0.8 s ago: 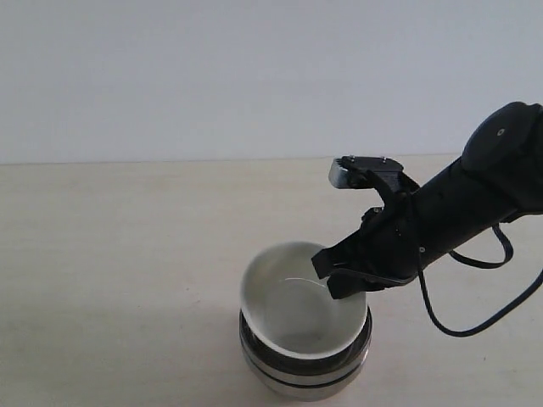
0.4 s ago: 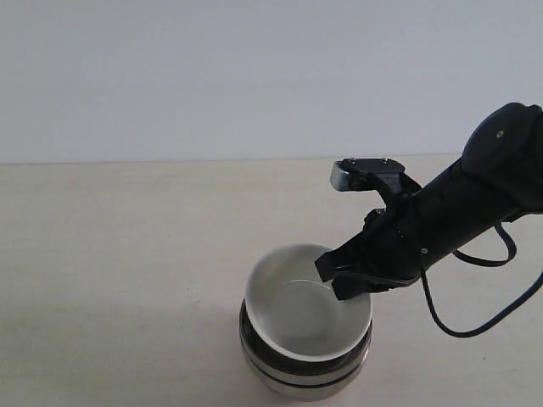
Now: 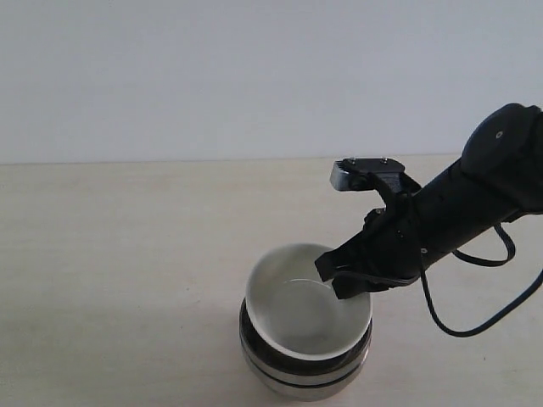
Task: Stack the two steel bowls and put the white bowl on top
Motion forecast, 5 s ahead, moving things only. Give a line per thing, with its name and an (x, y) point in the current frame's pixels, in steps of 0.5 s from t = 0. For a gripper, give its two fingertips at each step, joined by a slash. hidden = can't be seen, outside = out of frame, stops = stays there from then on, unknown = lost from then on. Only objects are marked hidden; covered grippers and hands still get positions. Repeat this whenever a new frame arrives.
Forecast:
white bowl: (309, 304) (309, 303) (310, 308) (305, 309) (301, 312) (301, 315) stops
robot's right gripper: (336, 290)/(336, 290) (336, 289)/(337, 288) (317, 284)/(346, 277) (283, 243)/(287, 241) (285, 240)/(285, 240) (303, 294)/(304, 294) (304, 303)/(304, 303) (303, 199)/(303, 199) (373, 152)/(373, 152) outside outside

